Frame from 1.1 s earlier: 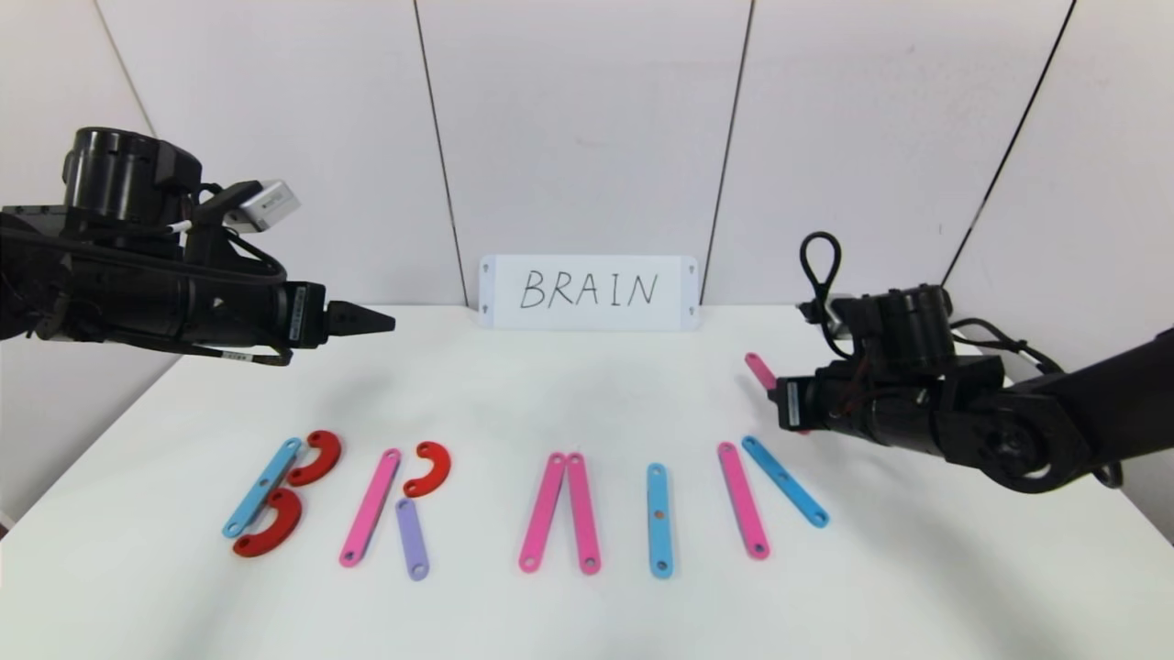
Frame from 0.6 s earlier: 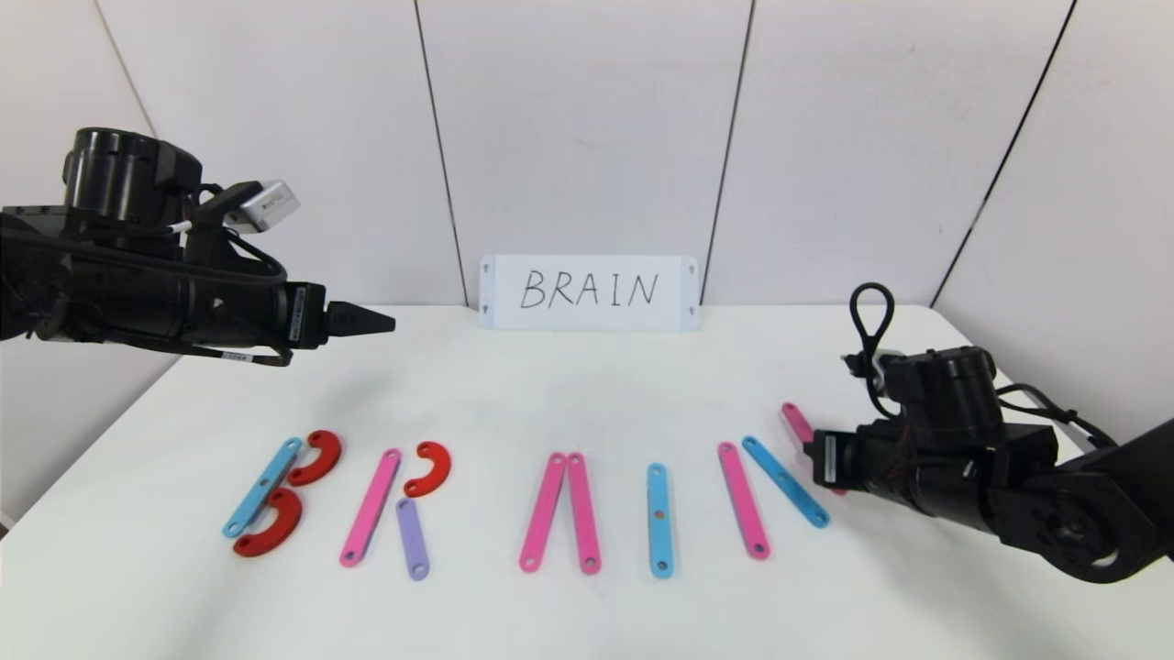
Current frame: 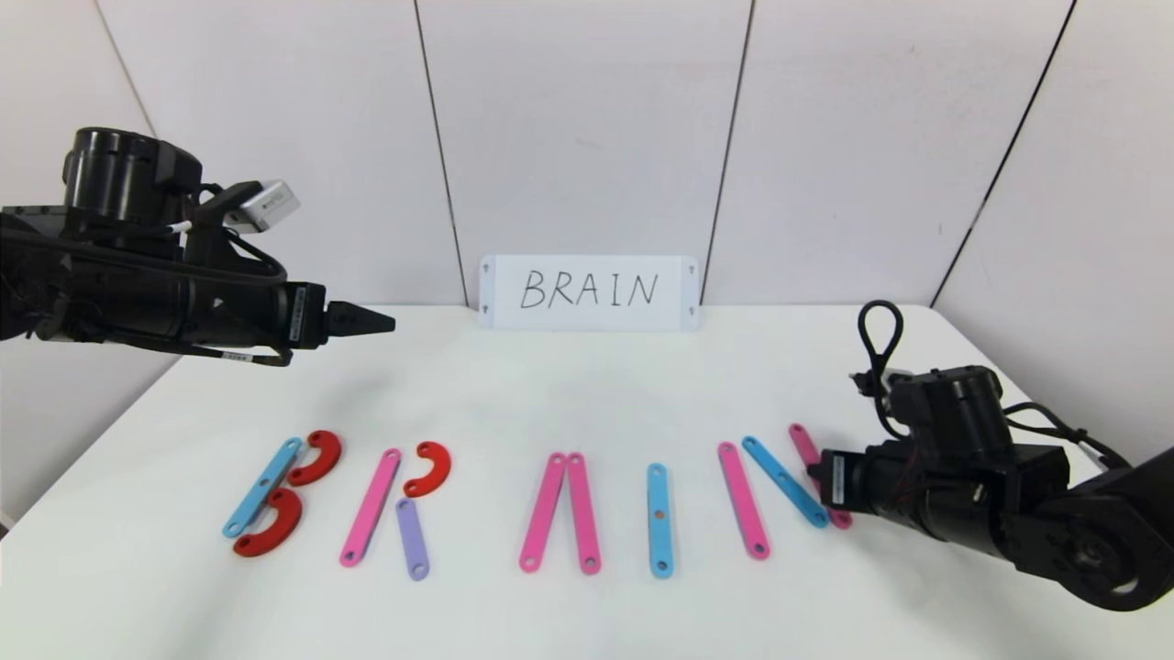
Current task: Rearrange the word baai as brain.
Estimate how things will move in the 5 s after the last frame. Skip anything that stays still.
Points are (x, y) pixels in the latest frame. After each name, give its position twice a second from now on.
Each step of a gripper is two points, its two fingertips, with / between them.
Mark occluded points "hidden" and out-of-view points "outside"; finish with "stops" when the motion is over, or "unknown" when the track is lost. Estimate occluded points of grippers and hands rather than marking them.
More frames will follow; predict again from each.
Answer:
robot's left gripper: (317, 321)/(385, 324) (317, 321)/(385, 324) (316, 323)/(384, 326) (300, 344)/(372, 355) (205, 438)/(287, 472) (28, 608)/outside outside outside outside outside outside
robot's right gripper: (819, 468)/(840, 470) (799, 456)/(872, 465) (790, 416)/(867, 414) (821, 411)/(889, 390) (952, 459)/(1031, 428) (1164, 552)/outside outside outside outside outside outside

